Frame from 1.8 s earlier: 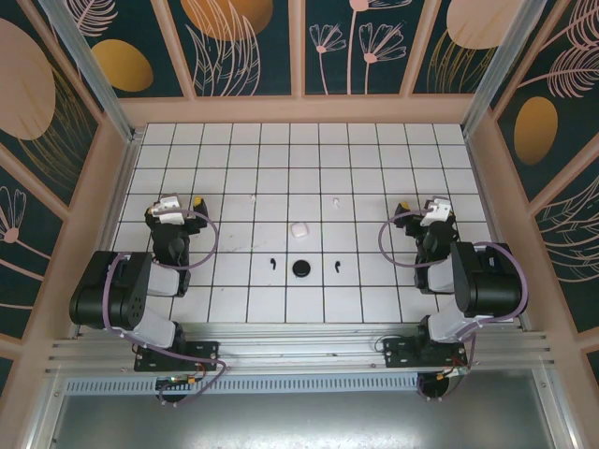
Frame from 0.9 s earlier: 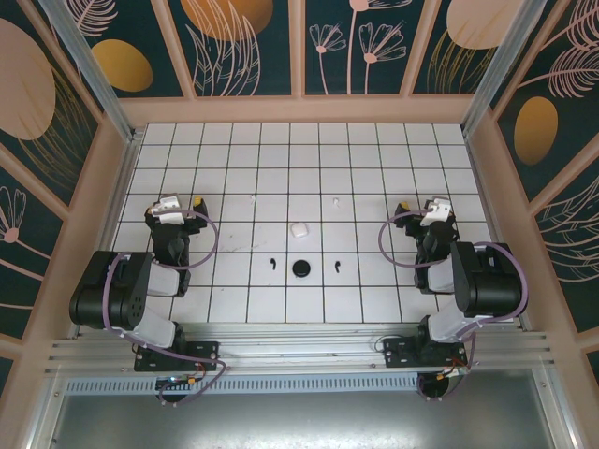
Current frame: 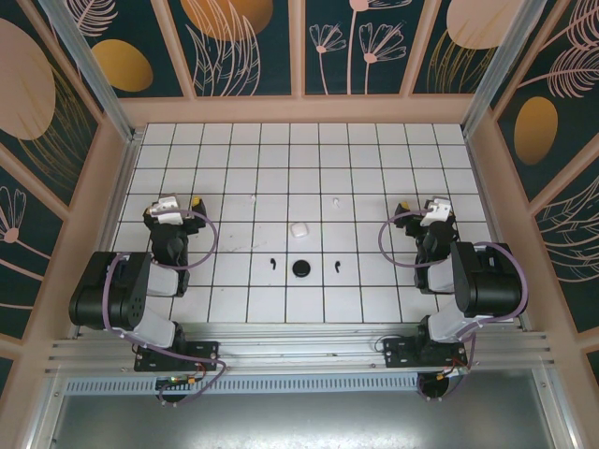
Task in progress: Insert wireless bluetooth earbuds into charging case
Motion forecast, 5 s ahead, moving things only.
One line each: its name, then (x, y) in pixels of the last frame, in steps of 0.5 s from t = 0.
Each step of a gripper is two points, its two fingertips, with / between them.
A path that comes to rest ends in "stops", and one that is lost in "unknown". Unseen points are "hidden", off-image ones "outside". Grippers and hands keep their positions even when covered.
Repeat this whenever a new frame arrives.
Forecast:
robot's left gripper: (160, 204)/(193, 197) (155, 178)/(184, 171) (222, 238)/(241, 235) (243, 255)/(258, 251) (248, 255)/(263, 250) (249, 257)/(265, 252) (258, 251)/(270, 252) (269, 240)/(278, 246) (285, 237)/(290, 242) (291, 238)/(292, 240) (289, 229)/(289, 229)
robot's right gripper: (407, 203)/(439, 206) (405, 161)/(436, 167) (310, 245)/(330, 235) (289, 271)/(301, 252) (296, 280)/(305, 260) (298, 275)/(303, 263) (298, 268)/(302, 256) (293, 251)/(299, 238) (292, 246)/(297, 233) (292, 245)/(298, 232) (300, 230)/(314, 210)

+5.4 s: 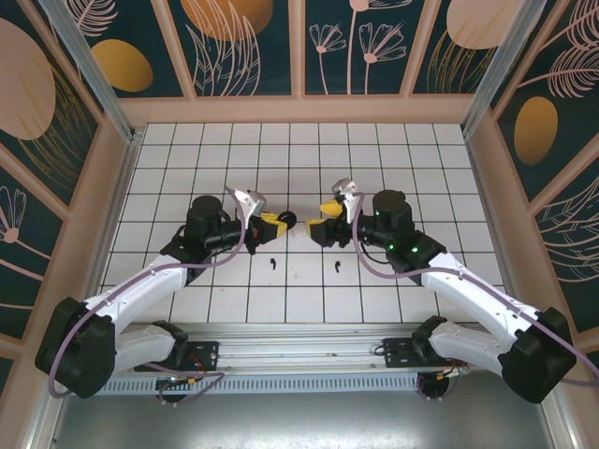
round black charging case: (286, 221) (287, 227) (287, 229) (285, 229) (279, 230) (278, 233) (278, 236) (278, 237) (278, 237) (276, 236) (277, 226)
robot's left gripper: (282, 221)/(283, 222) (283, 230)/(284, 230) (284, 232)/(284, 233) (281, 232)/(282, 233) (275, 234)/(276, 235) (274, 240)/(275, 241) (274, 240)/(275, 241) (274, 240)/(275, 241) (274, 240)/(275, 241) (272, 240)/(273, 241) (273, 229)/(274, 230)
robot's right gripper: (306, 222)/(319, 206) (295, 230)/(305, 216) (293, 220)/(303, 206) (295, 215)/(306, 203) (328, 214)/(343, 212) (336, 249)/(348, 250) (333, 264)/(344, 265) (330, 260)/(339, 260) (332, 261)/(336, 261) (335, 251)/(336, 251) (319, 217)/(320, 217)

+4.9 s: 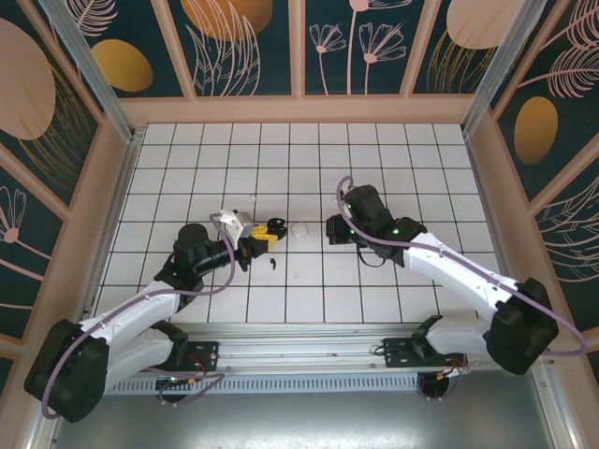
black earbud: hidden (295, 214) (293, 215) (289, 216) (286, 218) (286, 218) (285, 217) (284, 218) (283, 219) (283, 219) (278, 220)
robot's left gripper: (273, 233)/(273, 233) (277, 228)/(277, 228) (279, 229)/(279, 230) (279, 228)/(280, 228) (279, 227)/(279, 228) (279, 226)/(279, 227) (277, 221)/(277, 221) (276, 222)/(276, 223) (276, 223)/(277, 224) (275, 222)/(275, 223) (271, 222)/(272, 223)
robot's right gripper: (327, 224)/(328, 224) (304, 206)/(305, 206) (296, 208)/(297, 207) (291, 213)/(292, 213) (290, 214)/(290, 213) (292, 214)/(292, 214) (291, 214)/(292, 214) (288, 216)/(290, 214) (284, 220)/(290, 214) (284, 227)/(295, 216) (290, 204)/(302, 193)

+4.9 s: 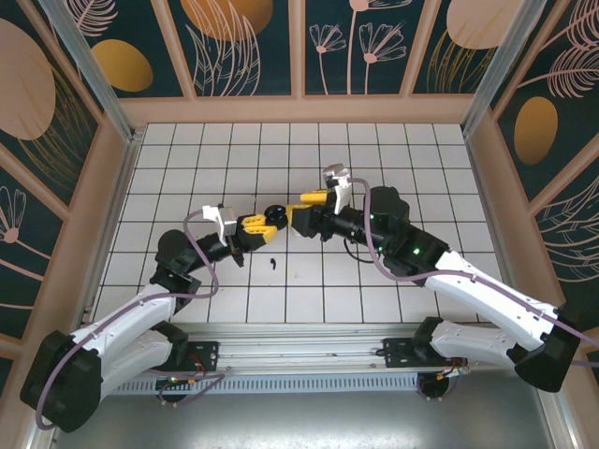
round black charging case: (275, 217) (262, 222) (239, 225) (226, 225) (220, 224) (219, 224) (218, 224) (221, 226) (226, 228) (236, 229) (251, 216)
black earbud: (281, 219) (269, 224) (244, 225) (232, 224) (226, 223) (225, 223) (224, 223) (227, 224) (232, 227) (241, 229) (256, 216)
robot's left gripper: (272, 222)/(273, 222) (260, 227)/(260, 228) (236, 231)/(237, 232) (224, 231)/(225, 232) (218, 230)/(219, 231) (217, 231)/(218, 231) (217, 231)/(218, 231) (217, 231)/(218, 231) (222, 234)/(222, 235) (234, 234)/(235, 235) (250, 223)/(251, 223)
robot's right gripper: (288, 207)/(301, 195) (287, 206)/(299, 202) (279, 225)/(287, 225) (263, 244)/(268, 244) (264, 256)/(270, 256) (264, 257)/(271, 257) (265, 259)/(273, 258) (269, 260)/(272, 260) (279, 253)/(282, 252) (301, 218)/(303, 218) (310, 194)/(313, 194)

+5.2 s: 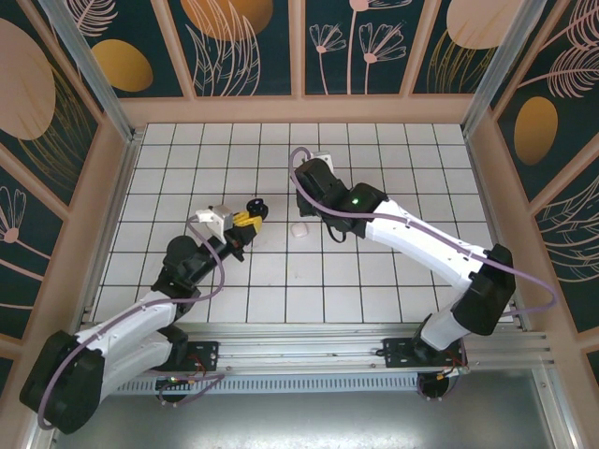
round black charging case: (256, 210) (280, 201) (286, 194) (285, 193) hidden hidden hidden hidden hidden hidden hidden
black earbud: (262, 210) (285, 202) hidden hidden hidden hidden hidden hidden hidden hidden hidden
robot's left gripper: (255, 215)/(256, 216) (278, 206)/(278, 207) (285, 199)/(286, 200) stops
robot's right gripper: (308, 190)/(311, 189) (301, 181)/(303, 180) (293, 179)/(295, 178) (286, 185)/(288, 184) (284, 185)/(286, 185) (283, 188)/(285, 187) (282, 190)/(285, 189) (286, 190)/(288, 189) (283, 190)/(288, 188) (279, 190)/(289, 186) (278, 187)/(291, 184)

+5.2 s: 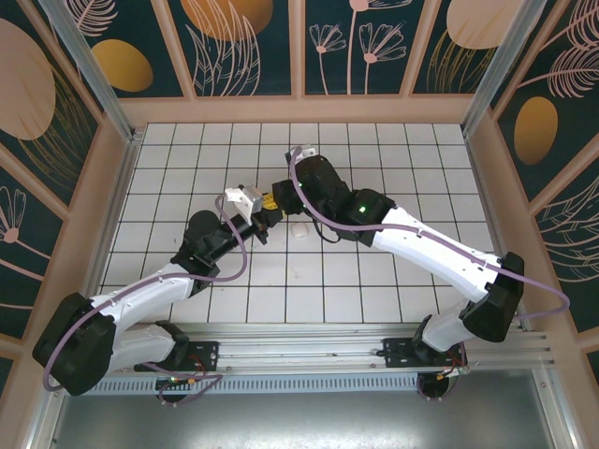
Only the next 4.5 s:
round black charging case: hidden hidden hidden (283, 193) (273, 204) (267, 212) (267, 213) (267, 213) (271, 218) (275, 218)
robot's left gripper: (284, 198)/(285, 198) (284, 197)/(285, 198) (283, 196)/(284, 197) (283, 196)/(283, 197) (266, 210)/(267, 210) (265, 217)/(266, 217) (265, 218)/(266, 219) (264, 218)/(265, 219) (269, 222)/(270, 223) (273, 222)/(273, 223)
robot's right gripper: (277, 185)/(290, 181) (279, 185)/(284, 183) (286, 179)/(288, 179) (287, 188)/(288, 187) (333, 219)/(334, 219) (339, 257)/(340, 257) (333, 258)/(341, 257) (330, 248)/(340, 248) (329, 246)/(337, 249) (333, 255)/(342, 258)

